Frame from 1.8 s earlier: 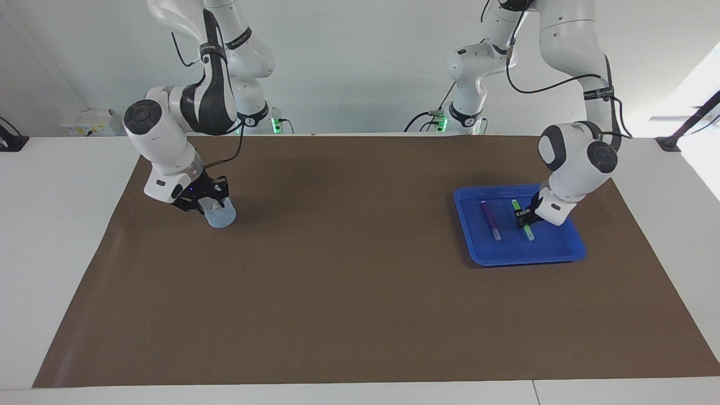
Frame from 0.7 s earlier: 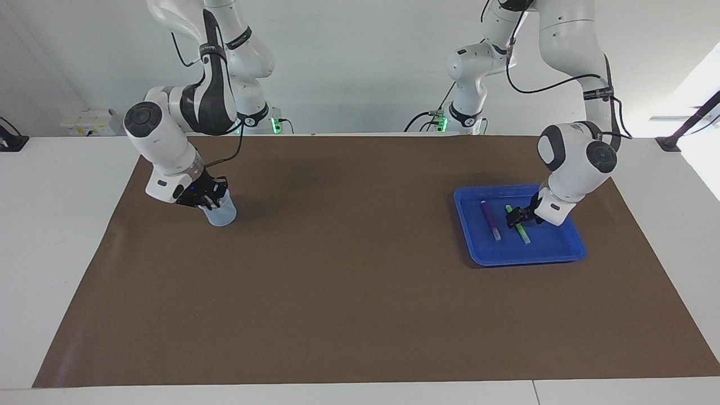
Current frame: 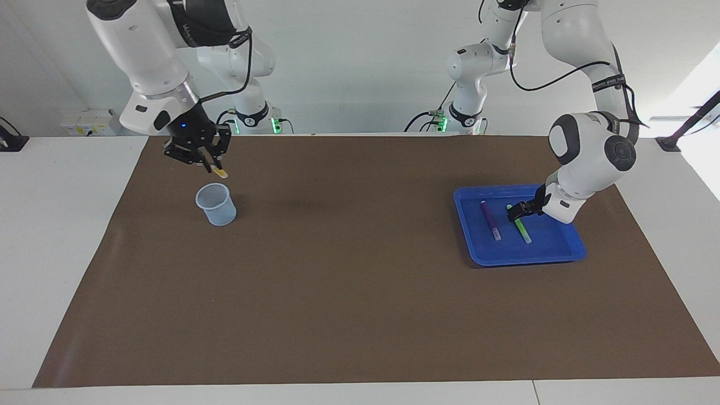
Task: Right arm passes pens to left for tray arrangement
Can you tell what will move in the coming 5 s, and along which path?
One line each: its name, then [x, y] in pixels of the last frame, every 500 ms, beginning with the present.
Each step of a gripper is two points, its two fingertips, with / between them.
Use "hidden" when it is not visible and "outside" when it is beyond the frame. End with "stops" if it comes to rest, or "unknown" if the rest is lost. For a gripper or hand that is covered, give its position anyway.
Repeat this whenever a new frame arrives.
yellow pen: [213, 165] [300, 154] [373, 150] [391, 154] stops
robot's left gripper: [513, 220]/[539, 214] [484, 201]/[501, 184] [464, 179]/[462, 151] [446, 167]/[429, 135] [407, 160]/[393, 129] [397, 161]/[383, 132] [402, 169]/[385, 142] [391, 167]/[377, 143] [389, 167]/[378, 148] [386, 163]/[381, 155] [386, 161]/[383, 157]
robot's right gripper: [210, 170]/[218, 168] [291, 155]/[298, 154] [354, 148]/[359, 148] [371, 150]/[376, 151] stops

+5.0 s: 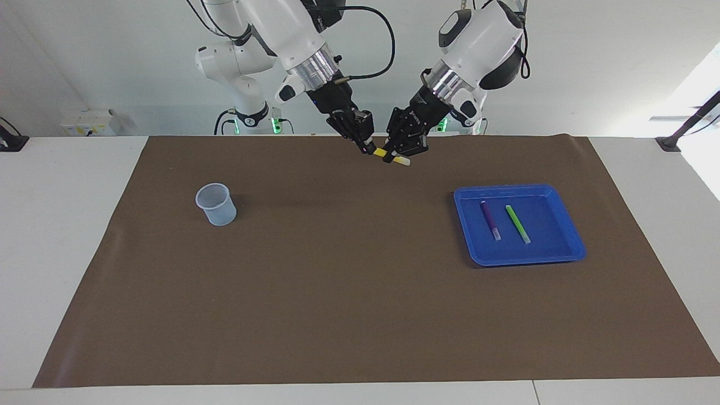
yellow pen: [390, 156] [396, 159] [422, 166] [474, 179] [519, 197] [535, 213] [540, 219] stops
robot's left gripper: [386, 161]/[383, 157] [392, 164]/[389, 159] [406, 170]/[404, 165] [476, 183]/[477, 179] [518, 195]/[522, 194] [534, 217]/[539, 217] [537, 219]/[541, 218] [534, 219]/[545, 218] [528, 218]/[555, 215] [527, 219]/[554, 216] [514, 218]/[543, 216]
robot's right gripper: [369, 152]/[373, 152] [362, 151]/[376, 153] [312, 151]/[339, 156] [207, 163]/[240, 168] [170, 167]/[207, 171] [158, 173]/[196, 176] [157, 168]/[194, 172] [156, 162]/[194, 166] [154, 164]/[191, 167] [156, 161]/[192, 164] [145, 154]/[182, 157]

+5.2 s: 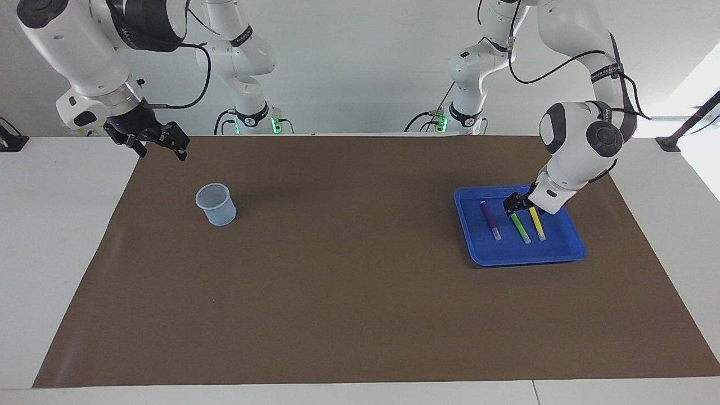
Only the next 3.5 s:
robot's left gripper: [510, 214]/[541, 212] [504, 193]/[537, 189] [494, 157]/[530, 153] [499, 133]/[537, 130] [503, 149]/[537, 146] [504, 141]/[541, 137] [507, 144]/[543, 141] [517, 148]/[553, 144]

